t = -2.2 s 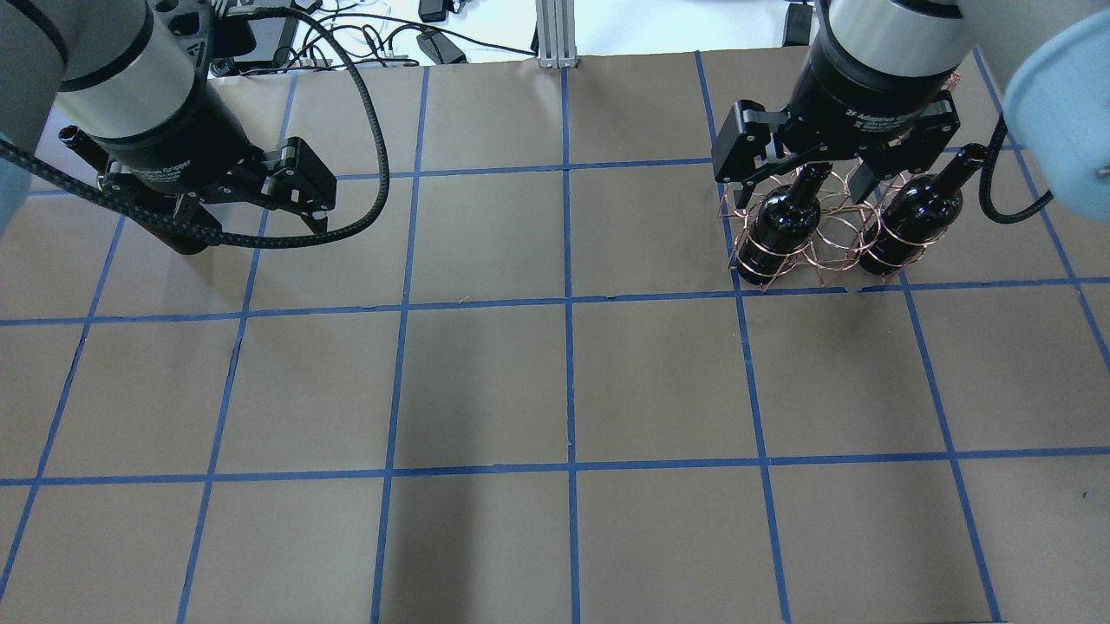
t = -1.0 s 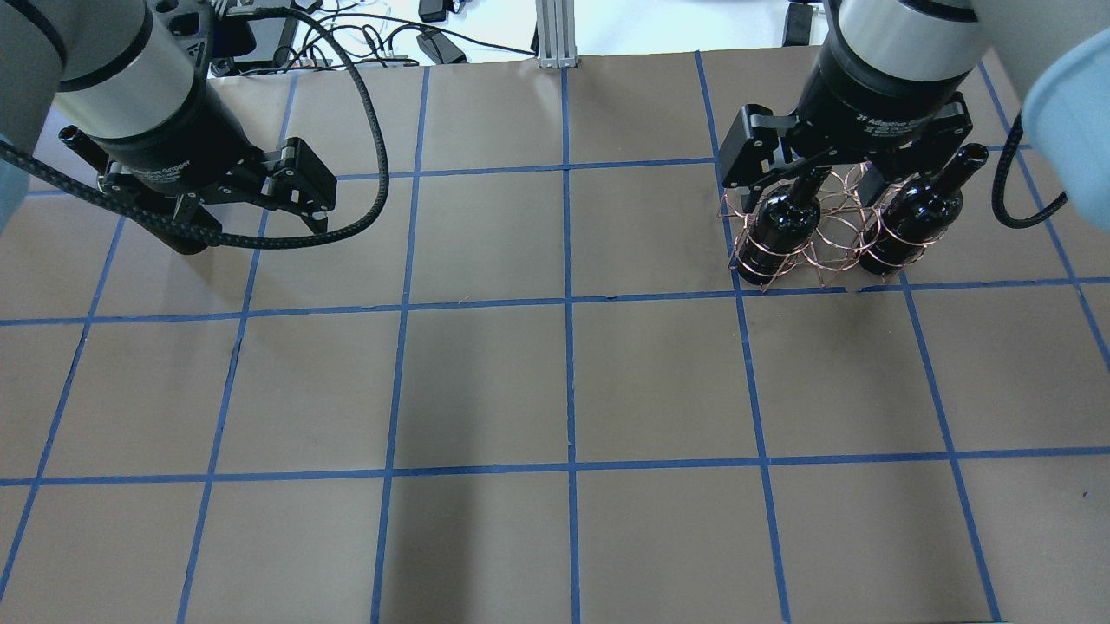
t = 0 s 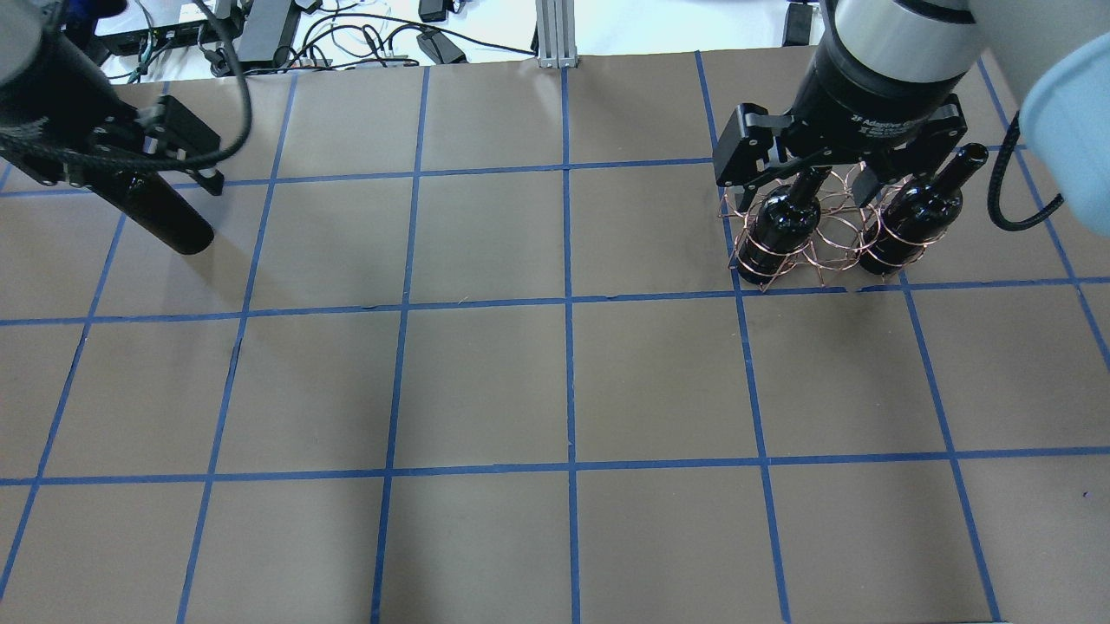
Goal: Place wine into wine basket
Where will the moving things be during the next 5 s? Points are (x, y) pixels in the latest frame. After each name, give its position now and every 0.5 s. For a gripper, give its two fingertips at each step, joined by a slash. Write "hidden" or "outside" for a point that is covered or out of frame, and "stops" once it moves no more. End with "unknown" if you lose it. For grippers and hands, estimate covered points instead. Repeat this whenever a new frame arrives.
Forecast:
dark wine bottle: (149, 198) (149, 198) (149, 198) (149, 198) (149, 198) (149, 198) (149, 198) (150, 198) (152, 195) (176, 183) (302, 196)
robot's left gripper: (116, 195)/(206, 184) (30, 160)/(111, 149) (8, 151)/(84, 147) (32, 145)/(99, 145) (61, 153)/(119, 153) (75, 154)/(123, 154) (81, 155)/(122, 152) (88, 156)/(118, 153) (90, 155)/(112, 154) (123, 128)/(147, 126) (258, 141)/(283, 135)

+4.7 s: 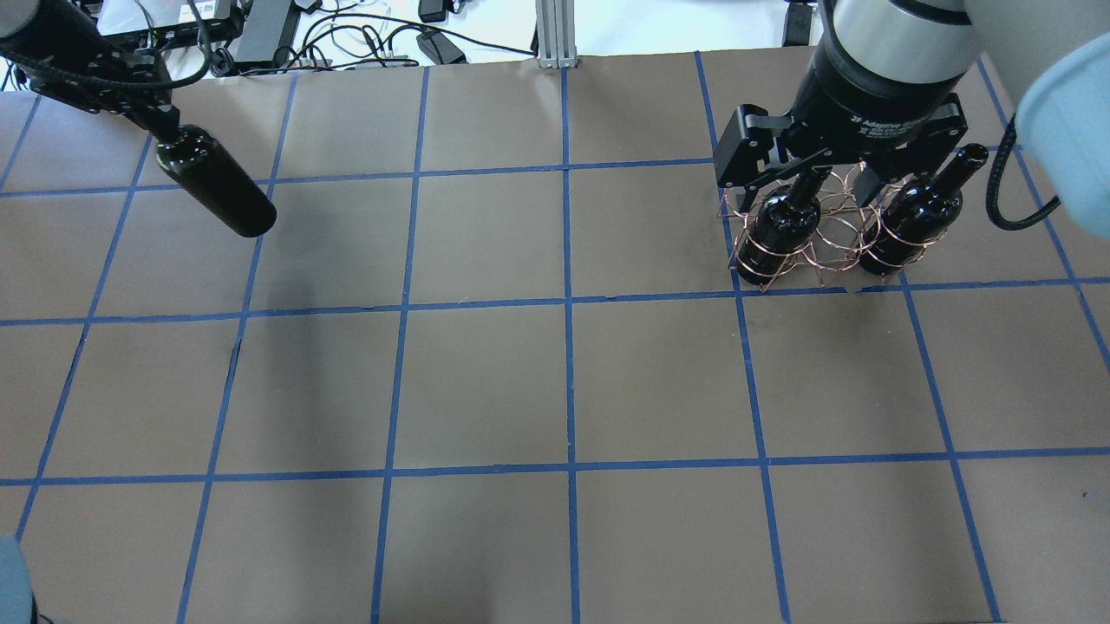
dark wine bottle: (210, 175) (375, 221) (446, 287) (451, 320) (452, 325) (459, 331) (460, 333) (460, 335) stops
robot's left gripper: (187, 125)/(212, 120) (331, 167)/(357, 161) (407, 237)/(433, 233) (419, 275)/(446, 272) (424, 279)/(450, 276) (429, 286)/(455, 283) (430, 286)/(456, 283) (430, 287)/(457, 284) (400, 279)/(474, 270) (351, 234)/(438, 223) (217, 172)/(312, 164)

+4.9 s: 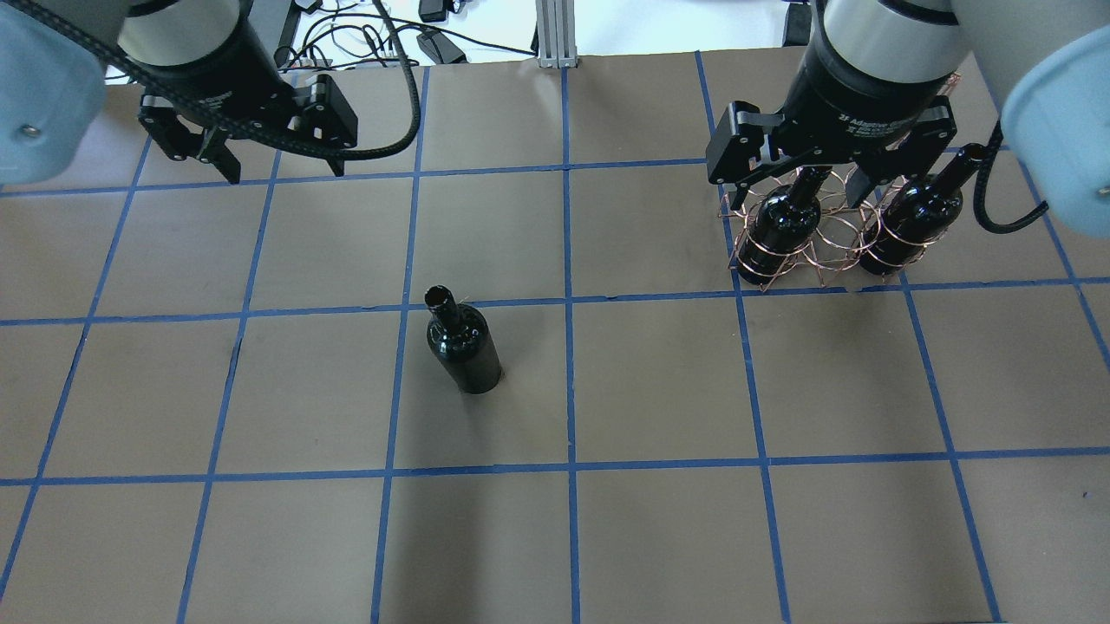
robot's left gripper: (244, 177)/(338, 169) (144, 169)/(241, 162) (128, 174)/(223, 168) (130, 174)/(226, 169) (135, 182)/(230, 178) (141, 191)/(234, 187) (142, 192)/(234, 188) (142, 193)/(234, 191) (142, 193)/(234, 191) (149, 193)/(240, 190) (158, 198)/(247, 195)
robot's right gripper: (736, 198)/(844, 197) (681, 197)/(782, 198) (521, 219)/(608, 228) (430, 245)/(511, 264) (421, 267)/(497, 282) (434, 281)/(485, 291) (445, 283)/(471, 288) (452, 282)/(460, 283) (422, 281)/(480, 291) (419, 310)/(476, 319) (434, 315)/(460, 319)

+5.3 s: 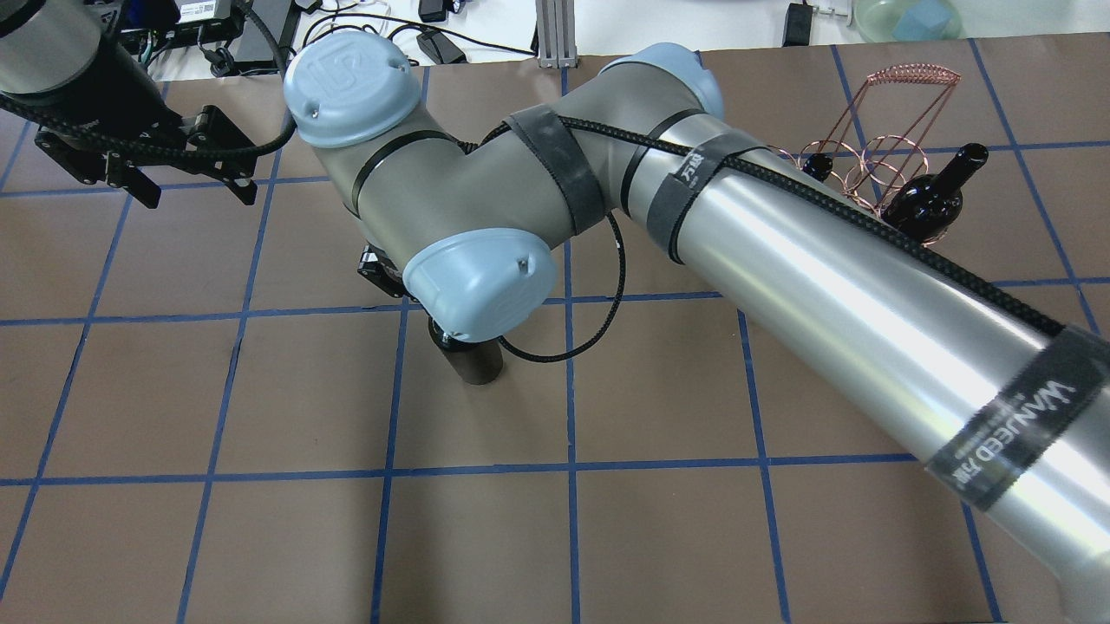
dark wine bottle: (463, 333) (620, 296) (776, 260) (886, 236) (917, 218) (900, 191) (888, 171) (883, 165) (880, 166) (875, 175) (865, 189)
robot's left gripper: (161, 202)/(250, 198) (163, 203)/(252, 200) (169, 207)/(257, 202) (187, 207)/(277, 199) (224, 213)/(317, 205) (242, 217)/(336, 212) stops
robot's right gripper: (442, 306)/(469, 310) (558, 261)/(590, 262) (782, 196)/(818, 192) (911, 178)/(950, 171) (940, 159)/(979, 154) (920, 130)/(957, 125) (914, 111)/(948, 107) (907, 107)/(940, 104) (909, 112)/(942, 109) (902, 121)/(933, 119) (888, 139)/(917, 137)

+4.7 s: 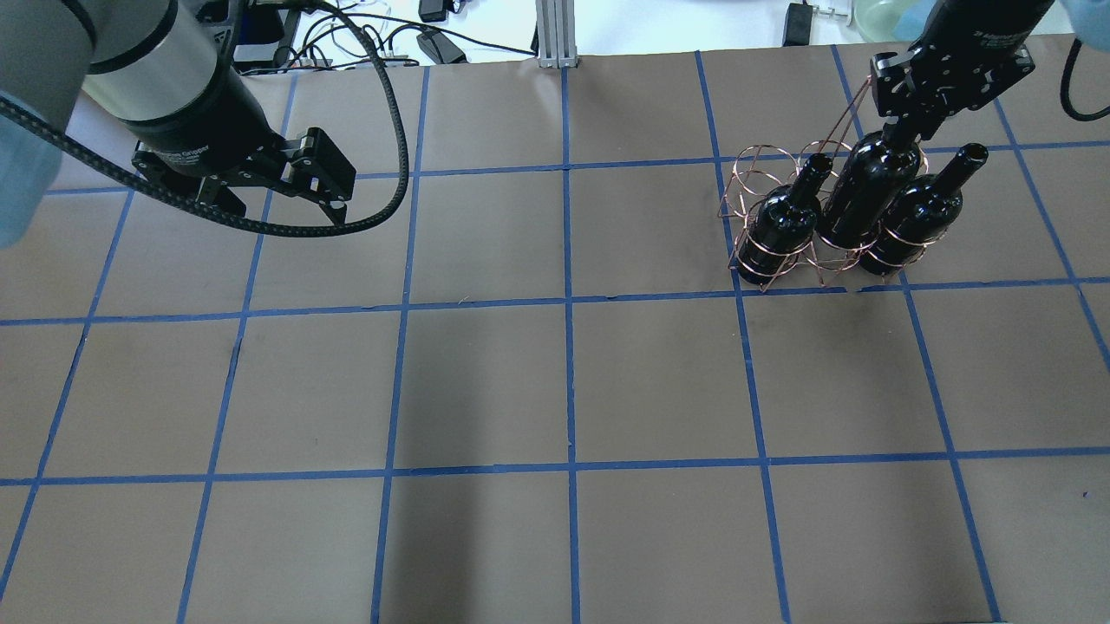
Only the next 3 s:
dark wine bottle: (871, 182) (860, 195) (853, 205) (850, 209) stops
robot's right gripper: (896, 130)/(926, 128) (881, 144)/(910, 142) (870, 154)/(897, 152) (869, 158)/(900, 156) (875, 145)/(961, 139) (887, 169)/(1000, 164) (843, 188)/(957, 186)

